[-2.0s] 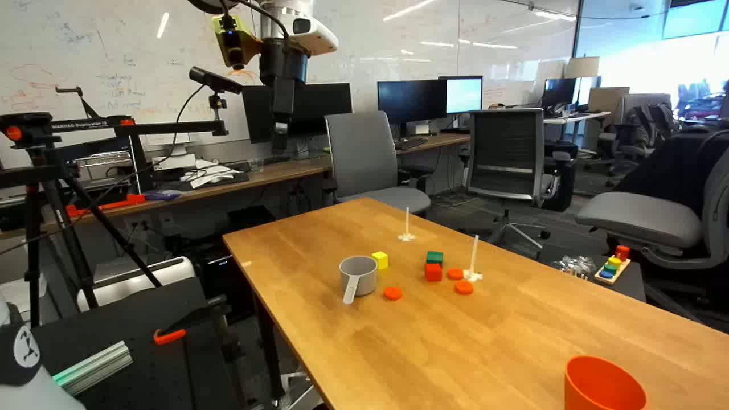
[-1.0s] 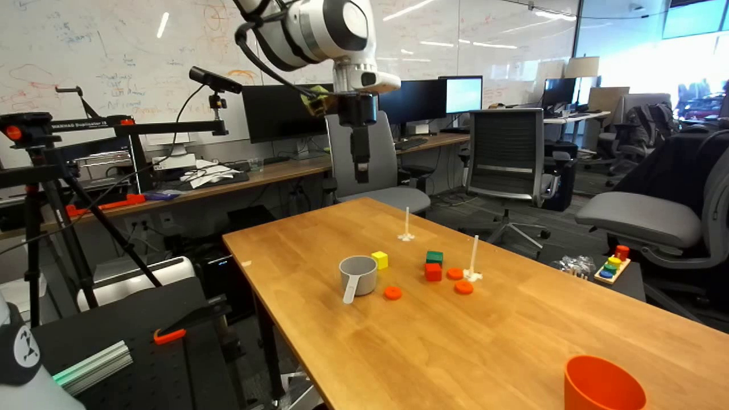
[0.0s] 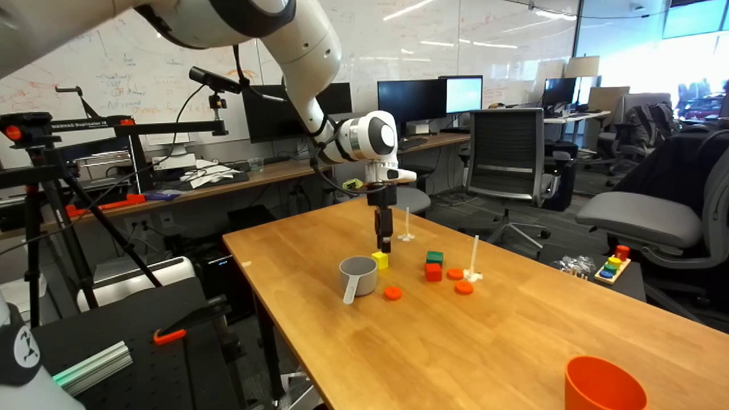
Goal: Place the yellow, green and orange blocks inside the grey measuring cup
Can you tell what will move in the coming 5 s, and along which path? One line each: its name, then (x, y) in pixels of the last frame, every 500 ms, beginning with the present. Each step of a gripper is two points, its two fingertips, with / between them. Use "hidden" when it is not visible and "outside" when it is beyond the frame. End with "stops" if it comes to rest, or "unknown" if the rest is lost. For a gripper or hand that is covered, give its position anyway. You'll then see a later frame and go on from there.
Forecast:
yellow block: (379, 261) (379, 261) (379, 261) (379, 261) (379, 261) (379, 261) (379, 261) (380, 261) (383, 259) (376, 197) (341, 195)
gripper: (387, 252)/(382, 248) (394, 251)/(388, 249) (379, 240)/(373, 233) (364, 228)/(360, 218) (366, 243)/(363, 235) (373, 254)/(370, 247) (383, 262)/(380, 254) (381, 269)/(379, 263) (386, 265)/(385, 262) (383, 203)/(382, 200) (335, 191)/(336, 189)

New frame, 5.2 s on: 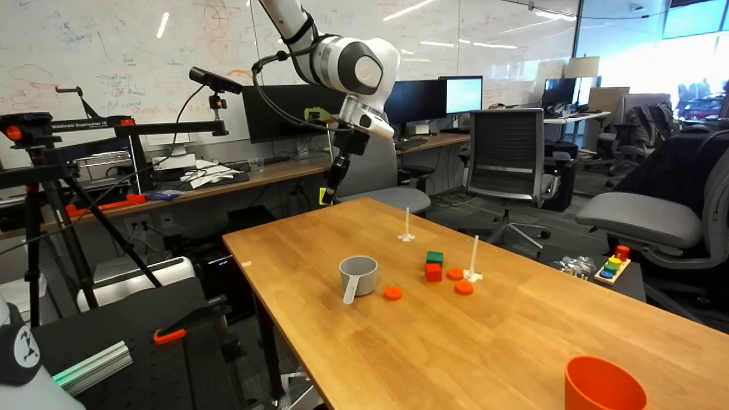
yellow block: (326, 196) (339, 226) (353, 257) (360, 273) stops
gripper: (327, 203)/(329, 200) (342, 225)/(344, 221) (352, 249)/(355, 245) (375, 239)/(379, 229) (427, 201)/(426, 195) (427, 212)/(428, 203) (426, 217)/(427, 208) (424, 235)/(425, 224) (433, 250)/(435, 237) (436, 261)/(440, 246) (434, 264)/(438, 251)

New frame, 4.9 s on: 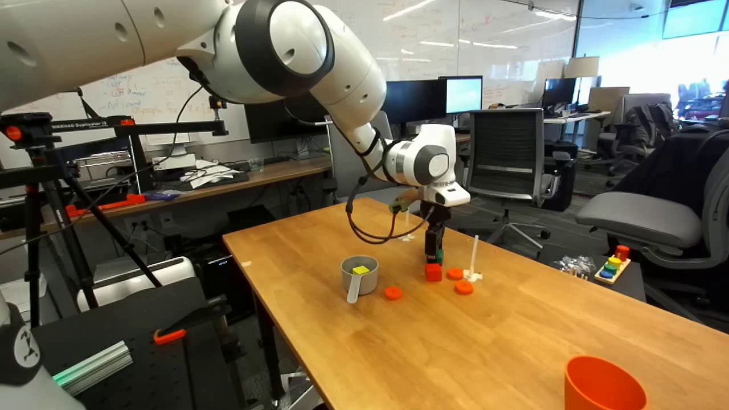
green block: (435, 259) (421, 246) (407, 233) (360, 236) (343, 235) (347, 240) (352, 261) (354, 269) stops
gripper: (433, 265)/(438, 251) (433, 256)/(435, 249) (404, 241)/(405, 234) (354, 244)/(356, 239) (334, 241)/(337, 236) (346, 246)/(350, 241) (353, 259)/(360, 252) (382, 246)/(390, 236) (414, 253)/(418, 241) (425, 265)/(427, 254) (431, 269)/(433, 260)

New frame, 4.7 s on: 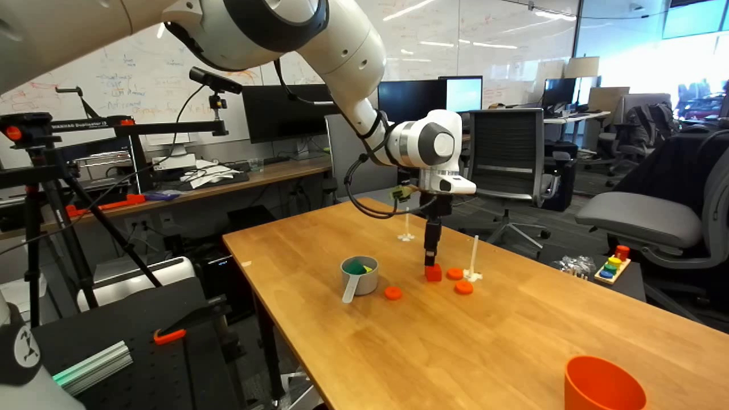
orange block: (433, 272) (433, 272) (433, 274) (409, 250) (382, 227) (358, 223) (353, 237) (353, 244) (356, 249) (363, 255) (367, 260)
gripper: (430, 265)/(433, 255) (428, 279)/(431, 269) (431, 285)/(432, 279) (422, 269)/(422, 265) (377, 232)/(377, 228) (352, 228)/(353, 225) (349, 248)/(351, 244) (348, 252)/(351, 248) (346, 257)/(350, 252) (349, 259)/(355, 251) (355, 252)/(363, 241)

